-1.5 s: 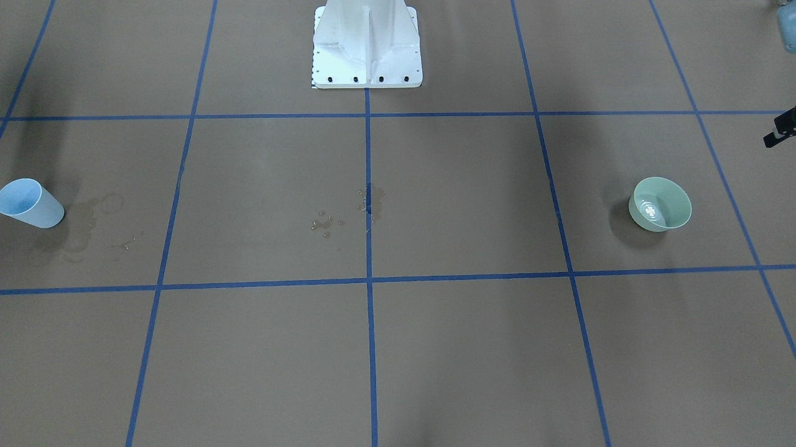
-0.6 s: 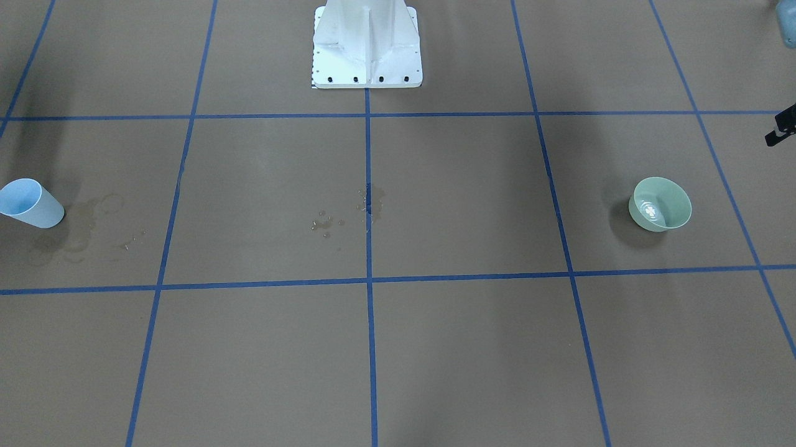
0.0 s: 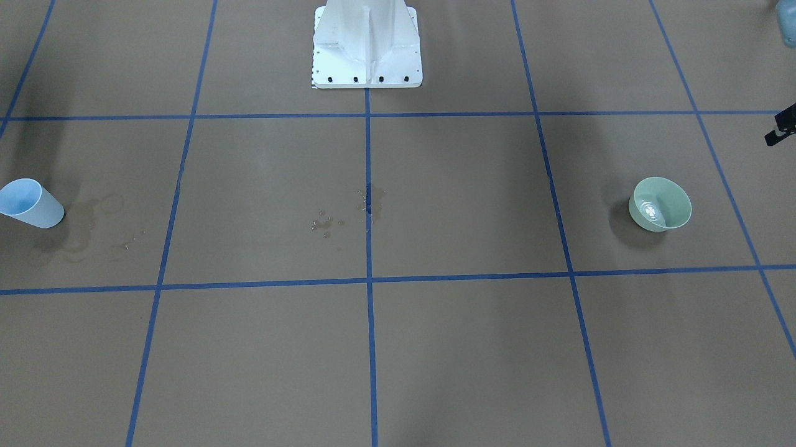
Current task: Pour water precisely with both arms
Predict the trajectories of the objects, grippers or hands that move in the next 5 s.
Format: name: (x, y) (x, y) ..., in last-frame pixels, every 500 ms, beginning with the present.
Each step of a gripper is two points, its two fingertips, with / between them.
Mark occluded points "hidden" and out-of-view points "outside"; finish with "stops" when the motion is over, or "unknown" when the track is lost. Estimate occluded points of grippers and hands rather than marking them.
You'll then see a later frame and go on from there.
pale green bowl: (660, 204) (660, 204) (660, 204) (660, 204) (660, 204) (660, 204) (595, 200) (507, 196) (420, 191) (401, 195) (383, 199)
robot's left gripper: outside/(769, 142) outside/(758, 153) (746, 184)/(707, 177) (729, 198)/(691, 192) (719, 207)/(683, 203) (703, 209)/(674, 205) (679, 207)/(676, 206) (602, 196)/(601, 196) (447, 191)/(447, 191) (406, 200)/(406, 200) (394, 200)/(393, 200)

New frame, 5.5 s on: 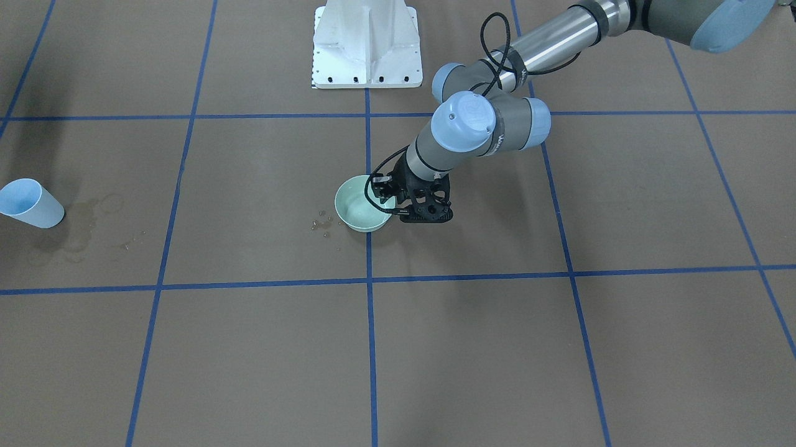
light blue cup: (31, 202) (31, 202) (31, 202) (31, 202) (31, 202) (31, 202) (31, 202) (33, 204) (35, 205) (45, 207) (100, 213)
robot's left gripper: (395, 200)/(385, 200) (404, 193)/(366, 189) (409, 197)/(370, 192) (412, 199)/(373, 195) (413, 199)/(373, 196) (417, 203)/(378, 200) (476, 211)/(438, 211) (537, 206)/(499, 205) (544, 204)/(507, 203) (545, 203)/(508, 201) (583, 201)/(546, 197)
robot's right gripper: outside outside outside outside outside (8, 174)/outside (23, 179)/outside (41, 185)/outside (54, 194)/(12, 221) (59, 200)/(27, 222) (104, 218)/(68, 239)

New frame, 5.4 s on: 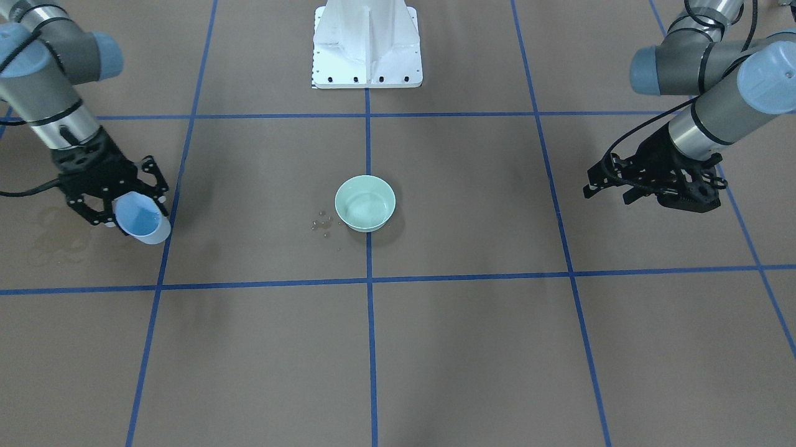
light blue cup: (142, 217) (221, 203) (301, 189) (318, 189) (319, 192) (321, 195) (322, 194) (321, 190) (320, 185) (320, 181) (327, 176)
robot's left gripper: (624, 200)/(587, 194) (636, 204)/(599, 198) (638, 206)/(601, 200) (637, 207)/(602, 202) (638, 207)/(603, 202) (638, 207)/(603, 203) (638, 207)/(604, 203) (641, 204)/(607, 200) stops
robot's right gripper: (180, 212)/(145, 229) (290, 184)/(258, 197) (332, 182)/(304, 192) (344, 187)/(319, 198) (334, 188)/(317, 201) (328, 190)/(321, 203) (327, 188)/(326, 201) (323, 182)/(326, 192) (320, 179)/(326, 188) (320, 180)/(327, 188) (334, 177)/(335, 183)

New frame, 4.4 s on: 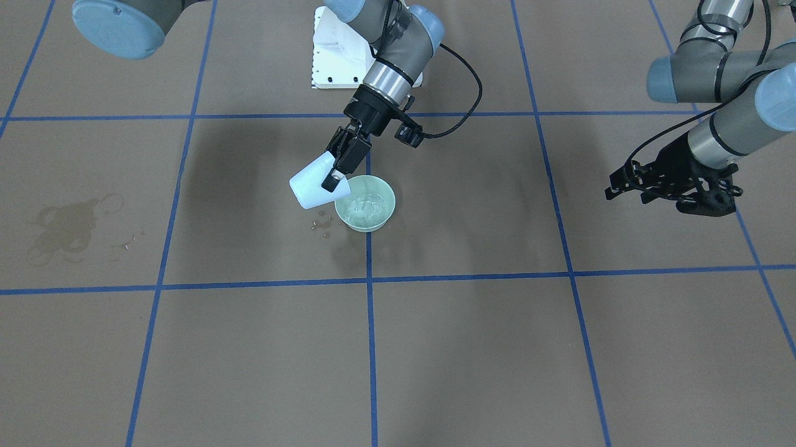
light blue cup: (318, 181) (329, 177) (294, 172) (254, 167) (176, 174) (111, 181) (80, 188) (49, 195) stops
robot's right gripper: (320, 180)/(327, 188) (332, 176)/(334, 182) (329, 182)/(311, 187) (275, 170)/(240, 175) (207, 173)/(168, 176) (120, 189)/(83, 192) (72, 200)/(36, 201) (63, 202)/(27, 202) (61, 199)/(27, 200) (65, 198)/(21, 197) (66, 196)/(21, 195)

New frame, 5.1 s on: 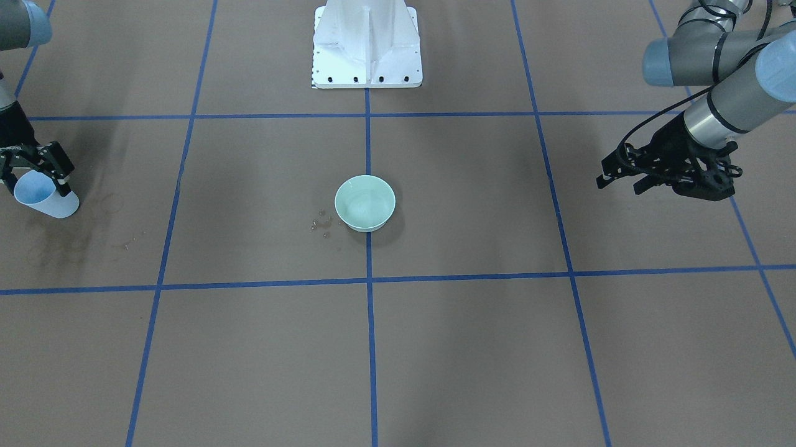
pale green bowl: (364, 204) (364, 204) (364, 204) (368, 202) (385, 197) (401, 191) (446, 182) (567, 177) (629, 182) (649, 188) (656, 191)
robot's left gripper: (634, 191)/(600, 184) (626, 189)/(592, 184) (538, 197)/(503, 195) (436, 200)/(400, 200) (398, 197)/(371, 197) (385, 196)/(384, 196) (470, 184)/(469, 184) (597, 179)/(596, 179) (653, 186)/(652, 186) (675, 192)/(674, 191) (682, 193)/(678, 193)
robot's right gripper: (64, 195)/(18, 195) (28, 192)/outside outside outside outside stops

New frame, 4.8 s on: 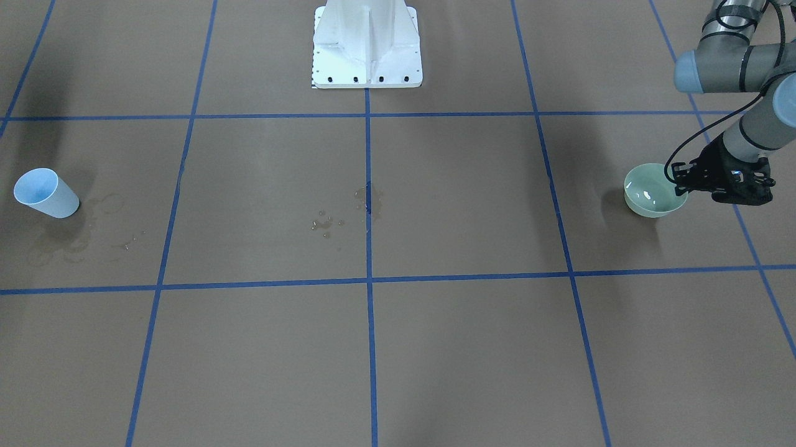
robot's left gripper: (680, 193)/(679, 193) (707, 193)/(678, 191) (768, 185)/(726, 179) outside outside outside outside outside outside outside outside

